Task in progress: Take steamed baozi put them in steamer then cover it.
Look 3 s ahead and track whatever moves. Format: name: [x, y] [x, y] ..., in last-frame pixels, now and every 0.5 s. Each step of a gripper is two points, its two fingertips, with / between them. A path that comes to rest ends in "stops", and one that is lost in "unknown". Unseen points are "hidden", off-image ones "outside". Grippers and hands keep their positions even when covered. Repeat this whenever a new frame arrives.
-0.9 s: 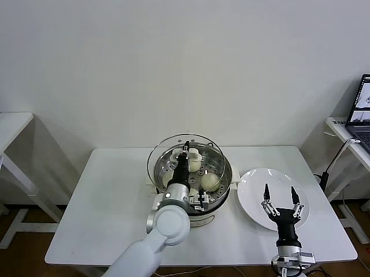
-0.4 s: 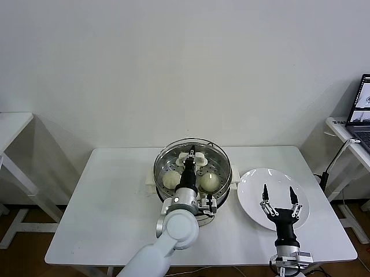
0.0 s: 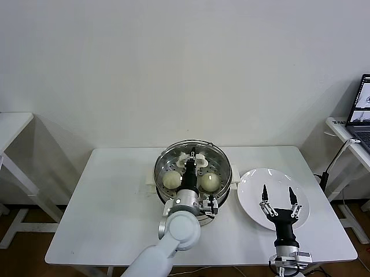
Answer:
robot's left gripper: [194, 148]/[194, 150] [197, 150]/[197, 152] [196, 152]/[196, 154] [195, 150]/[195, 156] [185, 151]/[187, 166] [144, 152]/[161, 169] [92, 162]/[122, 172]
robot's right gripper: [293, 189]/[267, 187] [293, 189]/[267, 187] [292, 189]/[267, 187] [292, 189]/[266, 187] [291, 188]/[266, 185] [290, 184]/[264, 183] [289, 177]/[262, 177]

